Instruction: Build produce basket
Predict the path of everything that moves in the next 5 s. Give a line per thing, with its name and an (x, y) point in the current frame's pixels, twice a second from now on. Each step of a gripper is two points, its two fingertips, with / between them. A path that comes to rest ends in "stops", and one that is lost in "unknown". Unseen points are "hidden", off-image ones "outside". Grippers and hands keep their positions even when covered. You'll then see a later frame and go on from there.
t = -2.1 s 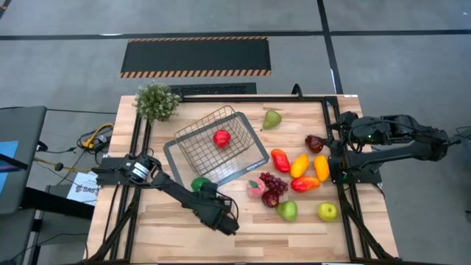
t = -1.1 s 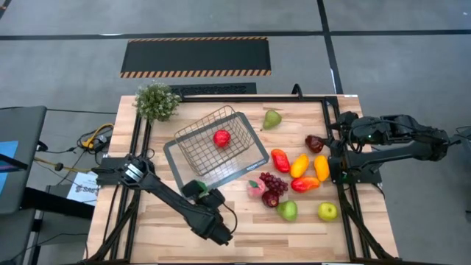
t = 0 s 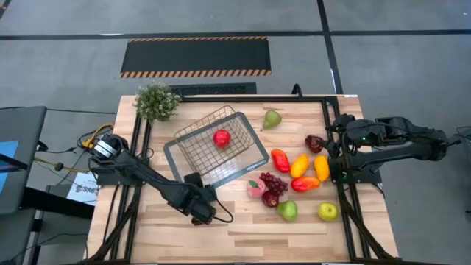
robot's left gripper: (204, 191)/(207, 205) (211, 191)/(213, 205) (214, 195)/(215, 208) (213, 193)/(216, 206) (217, 186)/(219, 198) (217, 191)/(221, 203) (220, 191)/(222, 206) (221, 194)/(222, 209) (217, 199)/(219, 213) (210, 200)/(213, 217) (207, 203)/(210, 218)

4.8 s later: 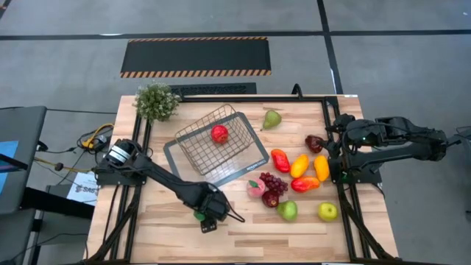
green lime: (202, 213) (203, 210) (205, 207) hidden (225, 135) (227, 138) (231, 141) hidden hidden hidden (232, 140)
robot's left gripper: (208, 202)/(211, 220) (206, 206)/(210, 218) (209, 197)/(214, 211) (226, 139)/(234, 153) (232, 118)/(239, 131) (231, 132)/(237, 142) (233, 134)/(240, 146) (236, 135)/(245, 147) (247, 162)/(254, 172) (257, 163)/(259, 181) (263, 177)/(262, 196)

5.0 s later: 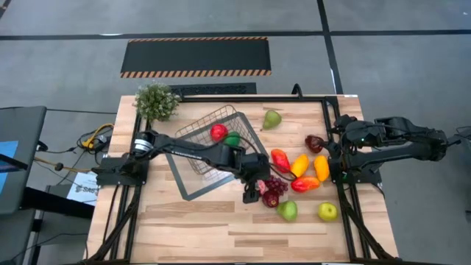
pink peach: (255, 188) (249, 192) (243, 196) (235, 197) (230, 195) hidden hidden hidden (229, 191) hidden (208, 139)
robot's left gripper: (263, 177)/(262, 196) (260, 174)/(261, 194) (260, 175)/(261, 195) (258, 171)/(261, 192) (240, 179)/(246, 198) (234, 178)/(238, 199) (229, 183)/(231, 203) (233, 183)/(234, 202) (230, 189)/(232, 202) (235, 161)/(239, 175) (210, 122)/(216, 135)

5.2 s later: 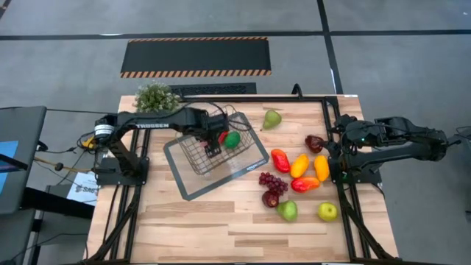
pink peach: (208, 139) (205, 141) (203, 147) (199, 148) stops
purple grape bunch: (274, 183) (274, 183) (274, 183) (274, 183) (274, 183) (274, 183) (272, 185) (282, 177) (285, 164) (256, 137) (227, 135)
robot's left gripper: (209, 131)/(214, 143) (205, 134)/(211, 146) (206, 131)/(213, 147) (240, 135)/(246, 151) (269, 153)/(272, 172) (277, 168)/(277, 187) (271, 178)/(272, 191) (278, 181)/(278, 184) (288, 161)/(289, 165) (252, 129)/(253, 133) (225, 130)/(227, 133)

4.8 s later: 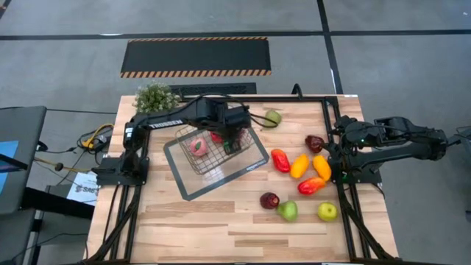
purple grape bunch: (235, 131) (216, 142) (209, 151) (206, 157) stops
dark red apple: (269, 200) (269, 200) (269, 200) (269, 200) (269, 200) (269, 200) (269, 200) (269, 200) (267, 201) (268, 195) (247, 154)
robot's left gripper: (232, 128)/(233, 132) (217, 138)/(219, 141) (211, 150)/(214, 153) (216, 151)/(224, 163) (247, 156)/(251, 171) (266, 181)/(267, 199) (286, 198)/(282, 215) (281, 196)/(277, 213) (273, 194)/(271, 209) (271, 189)/(272, 201) (253, 146)/(257, 159)

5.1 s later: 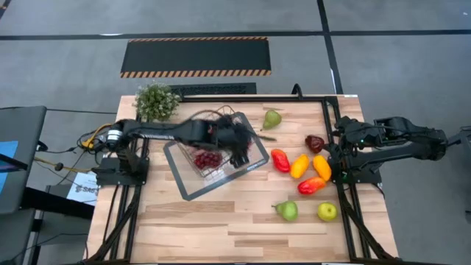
dark red apple: (243, 146) (223, 141) (224, 146) (226, 150) stops
robot's left gripper: (242, 134)/(248, 147) (218, 132)/(224, 143) (224, 142)/(230, 153) (224, 144)/(229, 155) (221, 144)/(229, 160) (234, 122)/(241, 140) (256, 99)/(267, 114) (269, 99)/(279, 113) (269, 100)/(279, 113) (268, 111)/(278, 123) (267, 114)/(276, 125)

